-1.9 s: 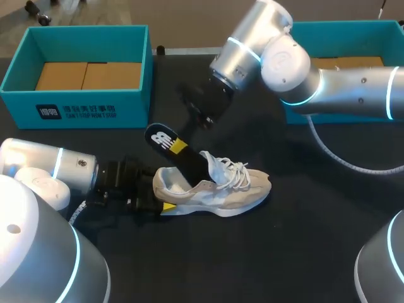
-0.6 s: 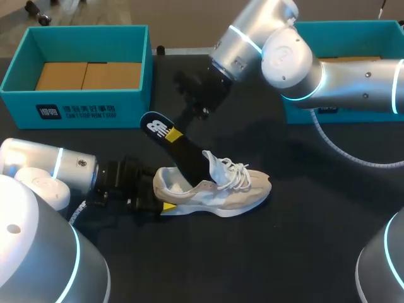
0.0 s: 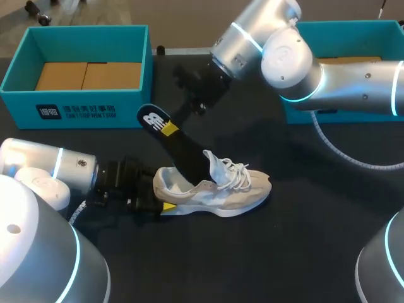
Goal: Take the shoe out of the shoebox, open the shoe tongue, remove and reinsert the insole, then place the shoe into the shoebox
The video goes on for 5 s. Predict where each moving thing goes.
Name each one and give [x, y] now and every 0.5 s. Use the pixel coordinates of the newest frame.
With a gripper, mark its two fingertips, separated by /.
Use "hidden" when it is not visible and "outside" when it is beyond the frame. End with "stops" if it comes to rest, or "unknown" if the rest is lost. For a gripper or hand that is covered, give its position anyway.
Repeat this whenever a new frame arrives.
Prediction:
black insole with white logo: [180, 150] [170, 138] [162, 119] [161, 102] [169, 90] [174, 83] [177, 75] [202, 68] [218, 67] [222, 76] [224, 87]
robot's right gripper: [164, 134]/[164, 134] [151, 119]/[152, 118] [145, 105]/[145, 105] [146, 78]/[146, 78] [155, 67]/[155, 67] [157, 57]/[157, 57] [158, 49]/[158, 50] [185, 40]/[185, 40] [203, 33]/[203, 33] [208, 46]/[208, 46] [210, 62]/[211, 63]

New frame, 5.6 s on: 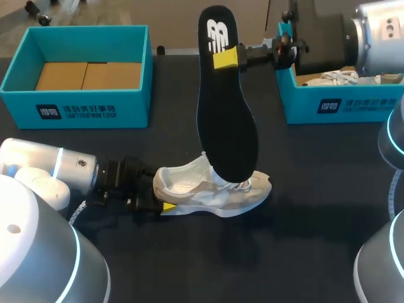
black insole with white logo: [227, 100] [222, 108] [217, 116] [214, 122] stops
robot's left gripper: [176, 181]/[175, 206] [176, 181]/[175, 206] [176, 181]/[175, 206] [176, 181]/[175, 206] [176, 181]/[175, 206] [175, 180]/[175, 208] [170, 179]/[168, 207] [162, 179]/[158, 207] [158, 177]/[153, 205] [148, 172]/[143, 200] [140, 167]/[135, 195]
robot's right gripper: [214, 63]/[214, 64] [214, 56]/[214, 57] [205, 65]/[205, 66] [203, 82]/[203, 82] stops

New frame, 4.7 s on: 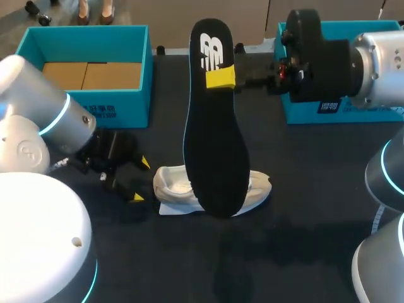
robot's left gripper: [146, 170]/[141, 199] [139, 165]/[133, 193] [139, 165]/[134, 192] [139, 165]/[134, 192] [147, 166]/[145, 195] [154, 164]/[153, 194] [160, 162]/[158, 192] [161, 162]/[161, 191] [167, 155]/[166, 185] [176, 139]/[175, 169] [189, 149]/[189, 168]

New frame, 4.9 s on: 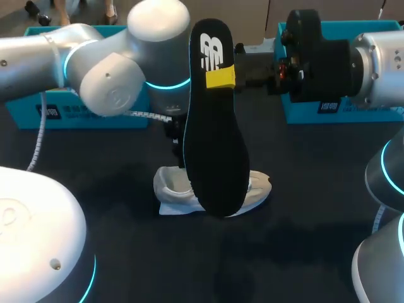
beige and white sneaker: [212, 188] [212, 188] [212, 188] [210, 188] [205, 187] [201, 187] [200, 188] [201, 188] [205, 188] [208, 189] [209, 190]
robot's left gripper: [187, 146]/[187, 168] [197, 161]/[197, 175] [199, 172]/[199, 180] [201, 176]/[201, 177] [196, 171]/[195, 172] [201, 169]/[200, 170] [206, 173]/[204, 173] [206, 171]/[205, 171] [216, 165]/[214, 165] [216, 173]/[215, 172] [220, 180]/[218, 179]

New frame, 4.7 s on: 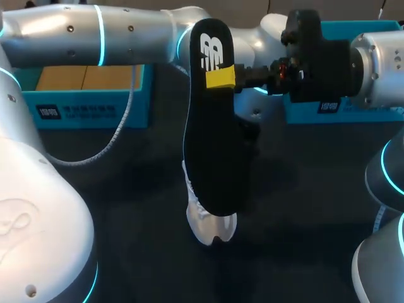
black insole with white logo: [216, 122] [216, 122] [216, 122] [221, 114] [237, 101] [255, 105] [261, 106] [259, 103] [261, 104] [259, 103] [249, 98]
robot's left gripper: [216, 175]/[215, 175] [228, 178]/[216, 176] [251, 159]/[218, 154] [256, 123]/[220, 122] [241, 96]/[204, 98] [222, 84]/[185, 89] [197, 72]/[164, 80] [195, 72]/[163, 82] [196, 70]/[164, 80] [189, 60]/[162, 80] [180, 49]/[161, 77]
robot's right gripper: [206, 82]/[206, 82] [206, 82]/[206, 82] [206, 82]/[206, 82] [211, 73]/[211, 73] [235, 55]/[235, 56] [261, 66]/[261, 67] [265, 65]/[265, 65] [264, 64]/[264, 65] [265, 64]/[264, 65] [266, 66]/[266, 67] [251, 64]/[251, 65]

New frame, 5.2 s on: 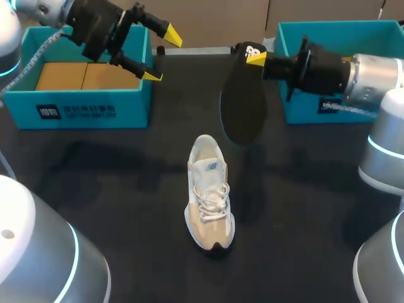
black insole with white logo: [244, 96] [234, 87] [225, 86] [215, 86] [205, 87] [197, 90] [196, 90] [200, 88] [196, 88] stops
robot's left gripper: [180, 46]/[162, 76] [184, 57]/[169, 90] [183, 59]/[168, 92] [186, 64]/[180, 96] [190, 65]/[192, 95] [193, 66]/[197, 96] [196, 79]/[197, 87] [198, 83]/[199, 85] [195, 82]/[195, 84] stops
robot's right gripper: [247, 62]/[246, 63] [236, 55]/[236, 56] [231, 60]/[231, 61] [218, 54]/[217, 56] [208, 59]/[208, 60] [199, 65]/[199, 66] [199, 67]/[199, 68] [201, 63]/[201, 72] [217, 57]/[216, 91] [250, 66]/[248, 100] [252, 68]/[250, 101]

